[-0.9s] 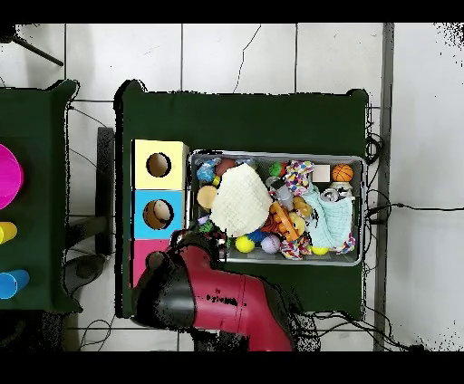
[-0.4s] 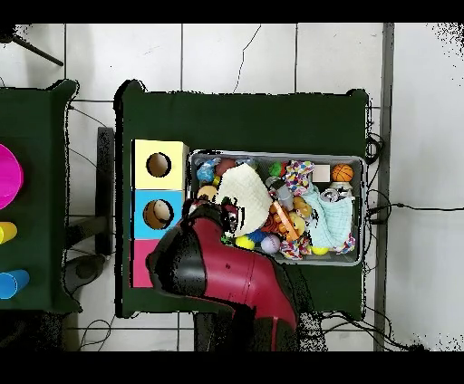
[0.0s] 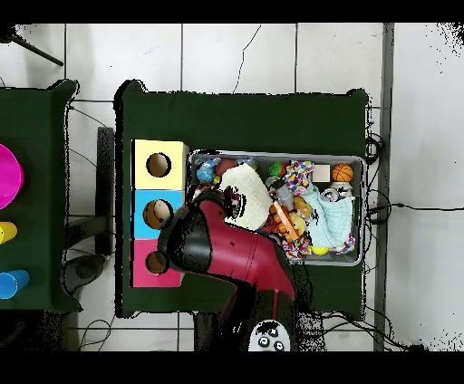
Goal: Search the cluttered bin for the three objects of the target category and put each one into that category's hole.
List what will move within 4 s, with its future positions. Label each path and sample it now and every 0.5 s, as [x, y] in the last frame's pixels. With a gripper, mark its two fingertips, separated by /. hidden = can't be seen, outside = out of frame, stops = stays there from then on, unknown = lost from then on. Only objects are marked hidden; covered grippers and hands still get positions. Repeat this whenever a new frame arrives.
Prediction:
gripper: [216, 181]/[232, 184] [225, 159]/[240, 164] [234, 148]/[249, 153] [226, 147]/[239, 153] [202, 154]/[216, 160] [202, 143]/[216, 149] [210, 143]/[224, 149] [211, 150]/[224, 157] [212, 151]/[224, 157]

